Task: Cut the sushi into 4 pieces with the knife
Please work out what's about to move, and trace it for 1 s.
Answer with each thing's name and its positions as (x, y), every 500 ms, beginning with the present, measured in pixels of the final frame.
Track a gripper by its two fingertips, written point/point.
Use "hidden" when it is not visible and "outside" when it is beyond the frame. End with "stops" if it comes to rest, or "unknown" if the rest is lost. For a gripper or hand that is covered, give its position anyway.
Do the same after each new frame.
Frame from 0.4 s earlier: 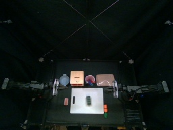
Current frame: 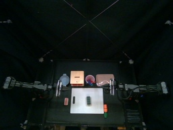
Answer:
right gripper: (100, 87)/(100, 87) (91, 87)/(91, 83) (91, 86)/(91, 82)

